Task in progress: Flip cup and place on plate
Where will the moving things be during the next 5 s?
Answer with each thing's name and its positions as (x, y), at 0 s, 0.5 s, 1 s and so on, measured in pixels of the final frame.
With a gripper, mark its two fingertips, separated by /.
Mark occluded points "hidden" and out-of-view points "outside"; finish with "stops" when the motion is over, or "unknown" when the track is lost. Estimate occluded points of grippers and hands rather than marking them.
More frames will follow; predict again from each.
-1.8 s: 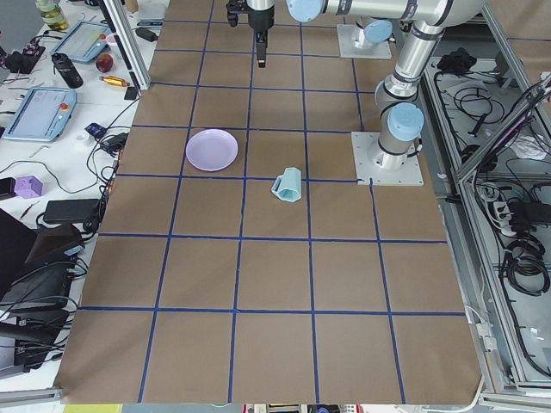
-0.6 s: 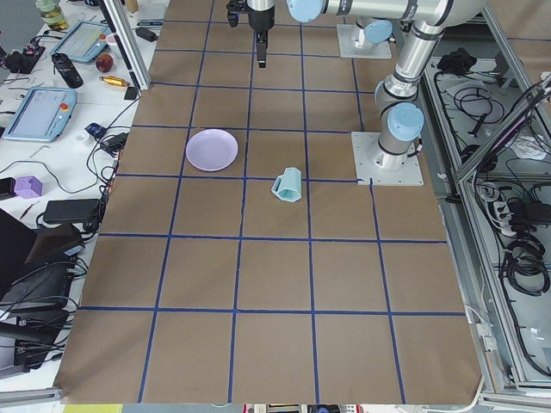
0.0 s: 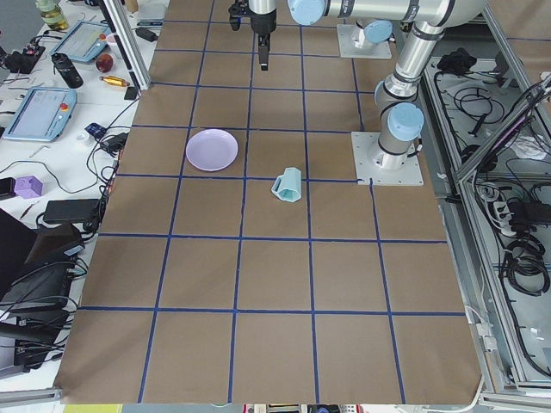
robot's left gripper: (265, 71)/(266, 53) (265, 94)/(266, 74) (272, 134)/(275, 110) (285, 167)/(286, 140) (291, 184)/(291, 159) (294, 193)/(295, 168) (296, 191)/(298, 169) (298, 184)/(300, 172) (299, 177)/(300, 173) (294, 169)/(294, 168) (281, 148)/(281, 146)

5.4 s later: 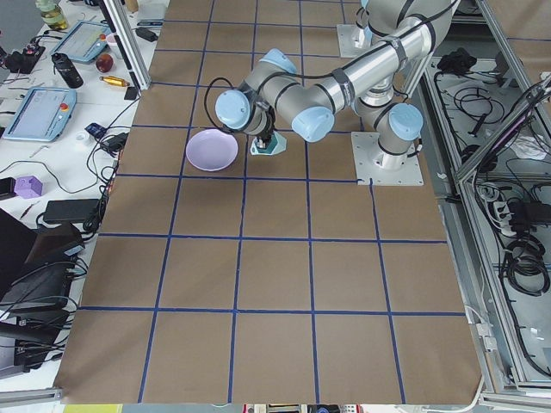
light teal faceted cup: (269, 143) (248, 138) (227, 133) (216, 133) (213, 139) (211, 144) stops
robot's left gripper: (272, 128)/(272, 127) (253, 114)/(254, 113) (235, 118)/(235, 117) (222, 123)/(223, 122) (220, 130)/(220, 129) (222, 137)/(223, 136) (219, 137)/(226, 130) (222, 123)/(235, 110) (238, 98)/(246, 81) (258, 76)/(259, 57) (270, 69)/(267, 51)

